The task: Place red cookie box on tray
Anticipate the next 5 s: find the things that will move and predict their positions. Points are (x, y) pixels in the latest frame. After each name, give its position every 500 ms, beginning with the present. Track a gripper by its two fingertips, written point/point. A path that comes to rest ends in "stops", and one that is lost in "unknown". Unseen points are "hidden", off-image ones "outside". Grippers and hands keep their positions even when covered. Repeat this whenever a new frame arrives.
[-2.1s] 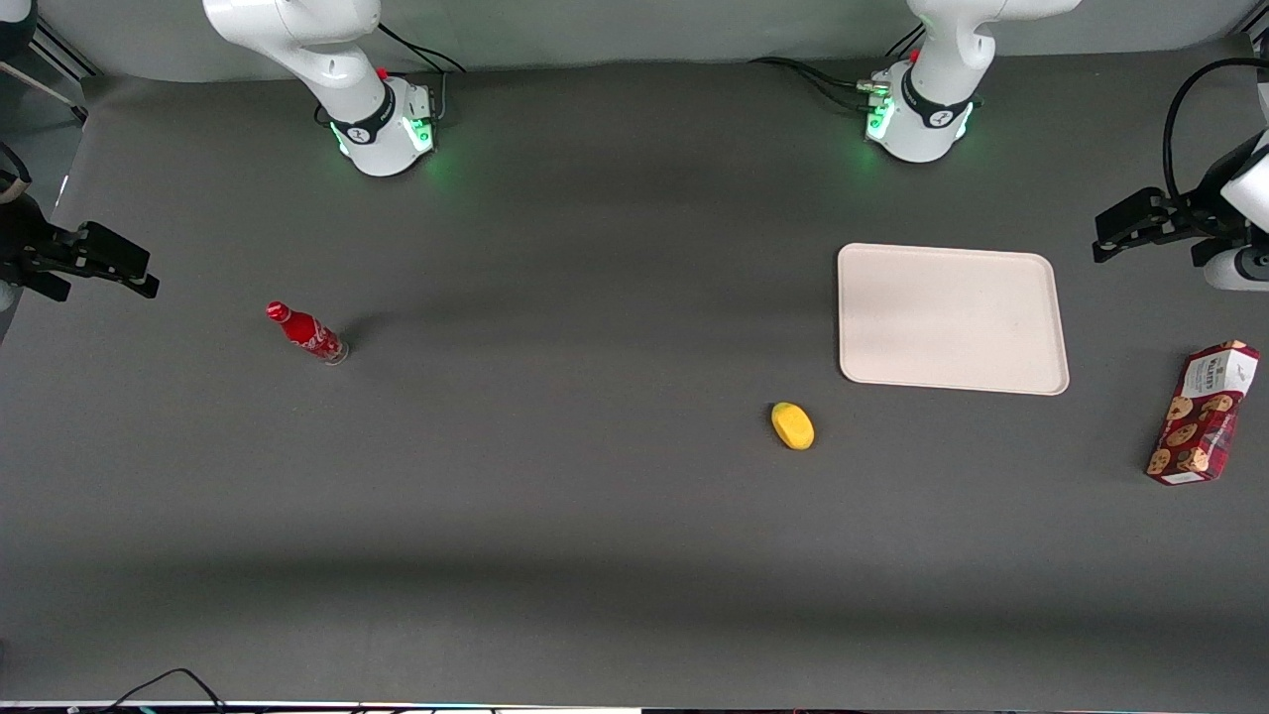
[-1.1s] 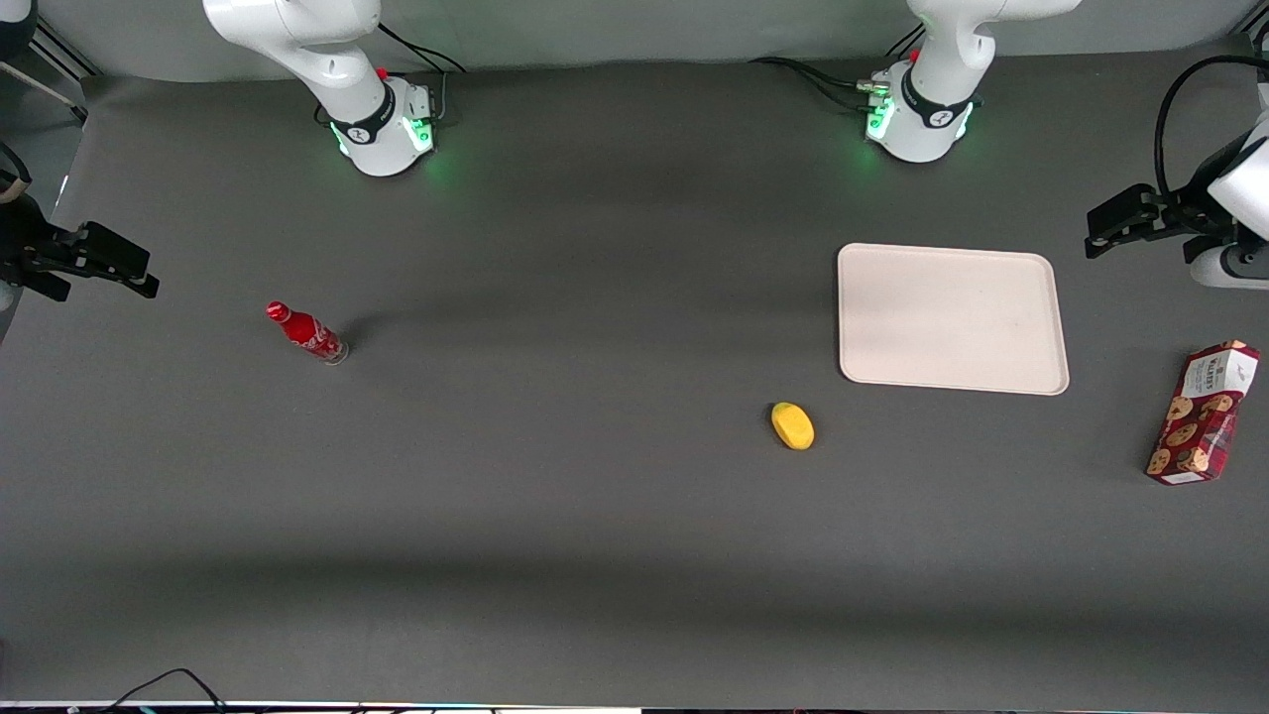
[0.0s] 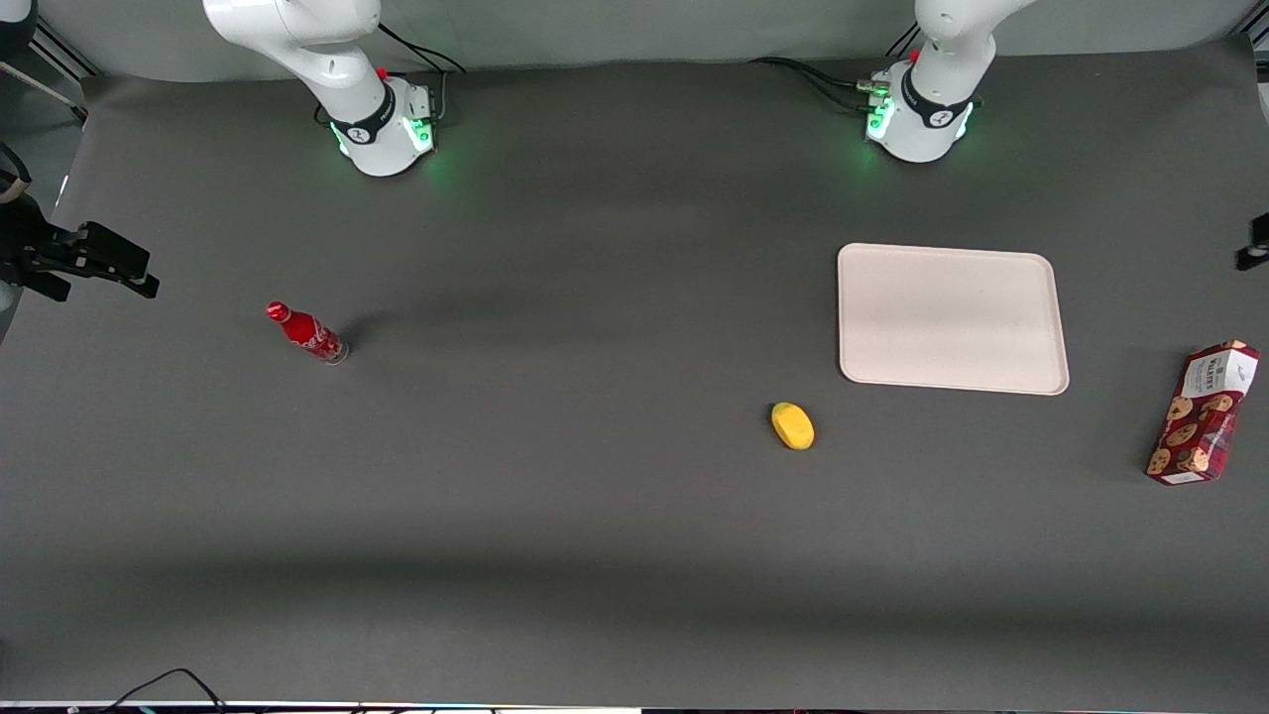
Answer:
red cookie box: (1204, 413) (1204, 413) (1204, 413) (1204, 413) (1204, 413) (1204, 413) (1201, 412) (1204, 405) (1244, 373) (1224, 349) (1166, 333)
right gripper: (1239, 268)/(1235, 254) outside (1265, 373)/(1251, 365) (1244, 380)/(1227, 368) (1214, 389)/(1192, 373) (1200, 394)/(1173, 376) (1201, 395)/(1178, 376) (1212, 391)/(1199, 371) outside outside outside

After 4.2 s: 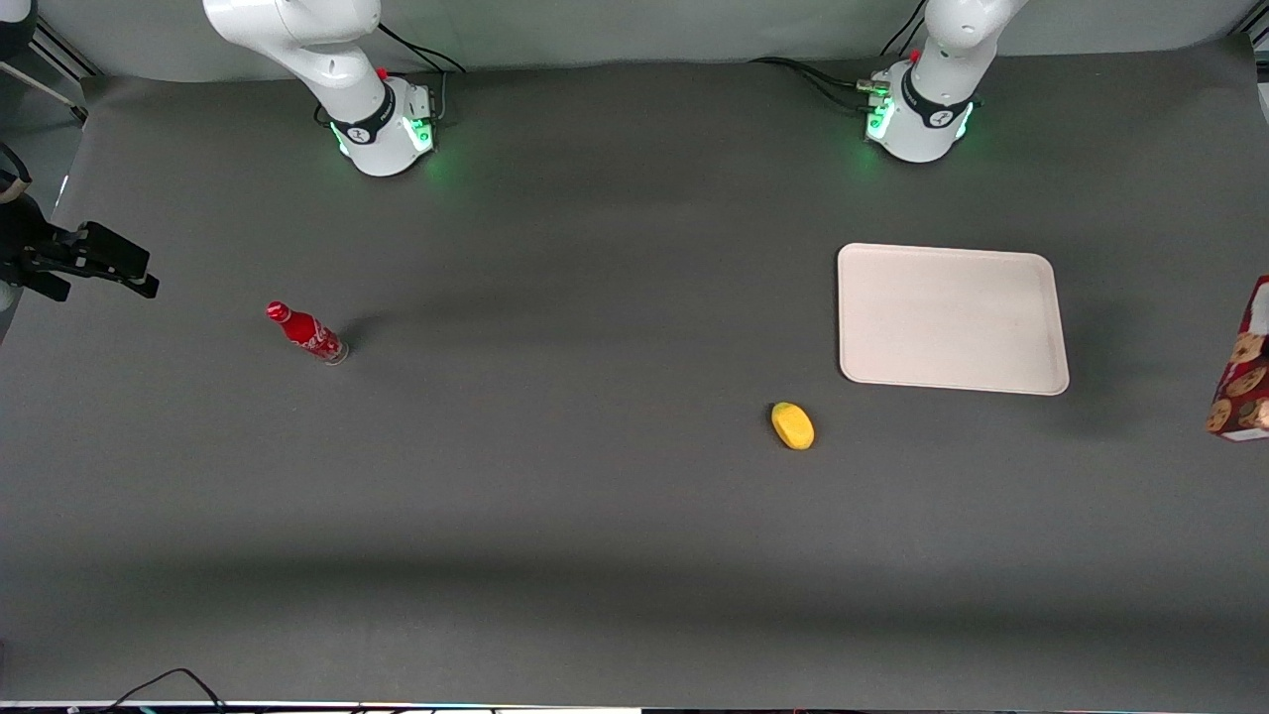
red cookie box: (1261, 359) (1203, 343) (1145, 327) (1088, 311) (1061, 311) (1045, 311) stops
right gripper: outside outside outside (1089, 309)/(1082, 291) (1059, 305)/(1052, 290) (1043, 305)/(1037, 290) (1051, 308)/(1046, 292) (1070, 310)/(1064, 294) (1138, 305)/(1136, 292) (1122, 276)/(1118, 262) (1087, 276)/(1083, 262)

